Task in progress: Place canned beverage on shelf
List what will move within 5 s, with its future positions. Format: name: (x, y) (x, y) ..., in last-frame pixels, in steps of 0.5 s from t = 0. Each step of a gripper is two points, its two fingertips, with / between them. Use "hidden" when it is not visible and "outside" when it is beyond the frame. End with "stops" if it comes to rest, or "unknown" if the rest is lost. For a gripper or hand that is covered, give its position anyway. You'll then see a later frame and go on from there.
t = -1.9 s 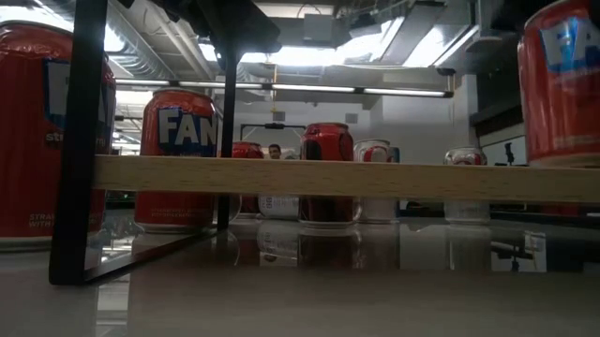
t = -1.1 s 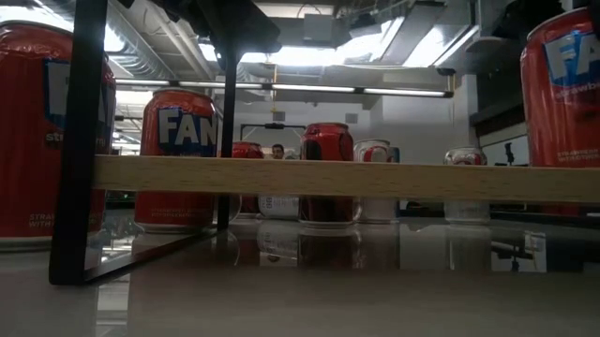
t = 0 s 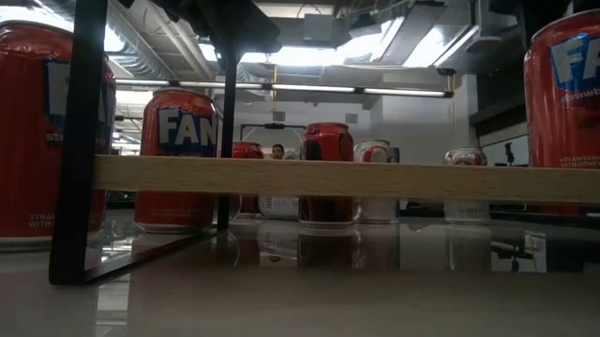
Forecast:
red strawberry Fanta can: (581, 95) (581, 95) (581, 95) (589, 93) (597, 91) stops
robot's left gripper: (283, 48)/(281, 37) (283, 48)/(281, 37) (283, 48)/(281, 37) (283, 48)/(281, 37) (284, 46)/(282, 35) (299, 19)/(300, 8) outside outside outside (277, 1)/outside outside
robot's right gripper: outside/(529, 50) (480, 31)/(448, 54) (495, 95)/(453, 112) (532, 93)/(476, 121) (534, 84)/(475, 116) (476, 44)/(432, 76) (471, 41)/(428, 74) (471, 41)/(428, 74) (471, 41)/(428, 74) (471, 41)/(428, 74) outside/(425, 35)

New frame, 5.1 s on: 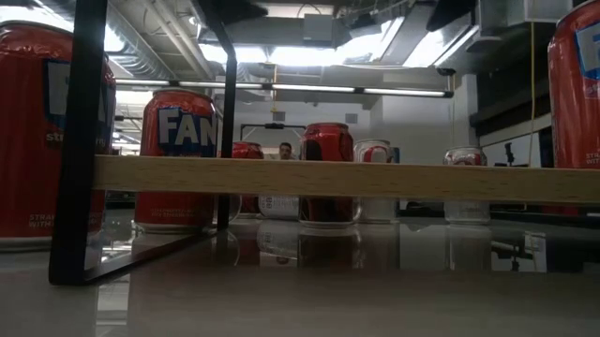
red strawberry Fanta can: hidden hidden hidden hidden hidden hidden hidden (315, 33) (342, 7) (371, 47) (393, 89)
robot's left gripper: (267, 8)/outside (225, 81)/(252, 65) (213, 107)/(241, 96) (219, 143)/(248, 138) (217, 162)/(247, 162) (220, 165)/(243, 164) (243, 125)/(262, 122) (291, 36)/(308, 22) outside (361, 28)/outside (385, 78)/(415, 46)
robot's right gripper: outside/(427, 26) (441, 24)/(418, 51) (429, 25)/(408, 52) stops

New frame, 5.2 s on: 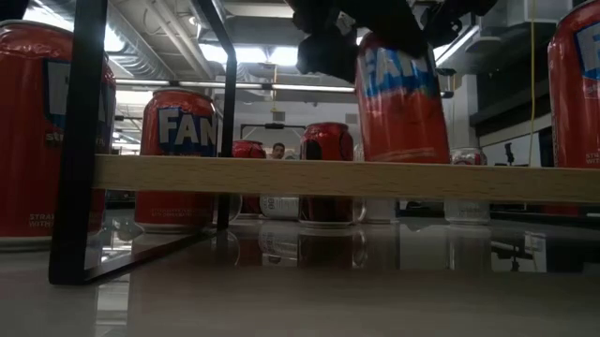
red strawberry Fanta can: (401, 104) (396, 103) (399, 101) (404, 100) (405, 99) (406, 99) (406, 99) (424, 100) (447, 100) (459, 101) (467, 102)
robot's left gripper: (388, 88)/(421, 55) (386, 89)/(422, 55) (387, 89)/(424, 53) (397, 84)/(433, 37) (409, 73)/(447, 23) (413, 40)/outside (334, 38)/outside (359, 78)/(372, 57) (395, 85)/(404, 72) (410, 90)/(420, 78) (403, 92)/(412, 79)

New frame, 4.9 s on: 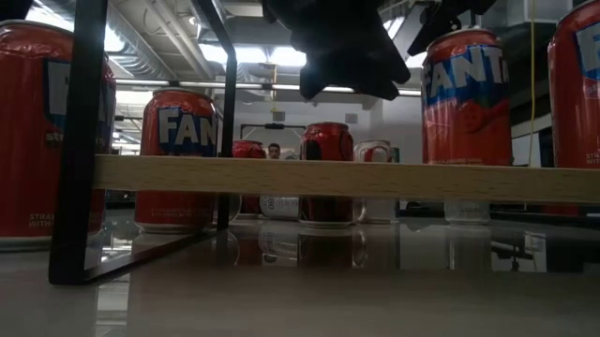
red strawberry Fanta can: (466, 102) (469, 102) (472, 101) (475, 101) (476, 103) (476, 105) (476, 106) (483, 107) (507, 107) (516, 108) (520, 109)
robot's left gripper: (399, 95)/(408, 82) (412, 101)/(422, 90) (413, 104)/(424, 93) (430, 86)/(441, 74) (438, 76)/(449, 62) (417, 65)/(426, 51) (358, 29)/(363, 13) (350, 18)/(355, 1) stops
robot's right gripper: (429, 21)/(407, 49) outside/(428, 40) (479, 21)/(430, 59) (477, 47)/(428, 79) (474, 54)/(430, 78) (443, 3)/(408, 36) (406, 21)/(377, 52) (429, 52)/(395, 80) (466, 52)/(423, 83) (471, 42)/(431, 74) (476, 45)/(435, 76)

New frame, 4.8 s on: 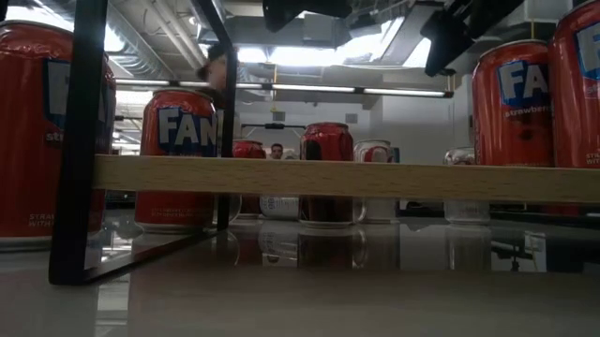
red strawberry Fanta can: (517, 109) (526, 110) stops
silver Diet Coke can: (374, 182) (374, 182) (374, 182) (374, 182) (374, 182) (374, 182) (374, 182) (374, 182) (375, 182) (376, 182) (377, 157)
robot's left gripper: (353, 15)/outside (353, 15)/outside (352, 16)/outside (348, 10)/outside outside outside outside outside outside outside outside
robot's right gripper: (466, 36)/(427, 70) (493, 55)/(450, 84) (507, 44)/(463, 76) (433, 11)/(410, 45) (377, 47)/(374, 71) (369, 82)/(363, 95) (371, 123)/(360, 127) (372, 148)/(361, 148) (374, 151)/(363, 151) (370, 150)/(365, 151) (370, 128)/(369, 133)

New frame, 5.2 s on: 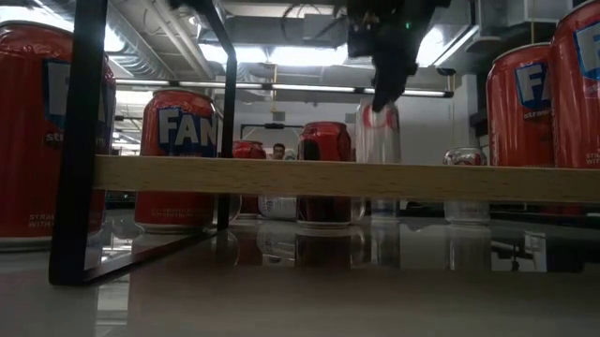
silver Diet Coke can: (378, 140) (383, 83) (401, 63) (417, 79) (432, 106) (448, 112) (462, 112) stops
robot's left gripper: (217, 15)/(216, 7) (205, 61)/(203, 55) (202, 59)/(199, 52) (200, 49)/(196, 41) (198, 47)/(193, 39) (198, 47)/(193, 39) (198, 47)/(193, 39) (198, 47)/(193, 39) (198, 47)/(193, 39) (198, 48)/(193, 39) (208, 40)/(204, 31)
robot's right gripper: (372, 106)/(370, 114) (372, 35)/(374, 59) (395, 6)/(404, 34) (397, 26)/(409, 53) (423, 67)/(432, 87) (429, 72)/(437, 90) (446, 69)/(450, 86) (447, 68)/(451, 86) (445, 63)/(451, 87) (441, 56)/(447, 80) (437, 34)/(438, 55)

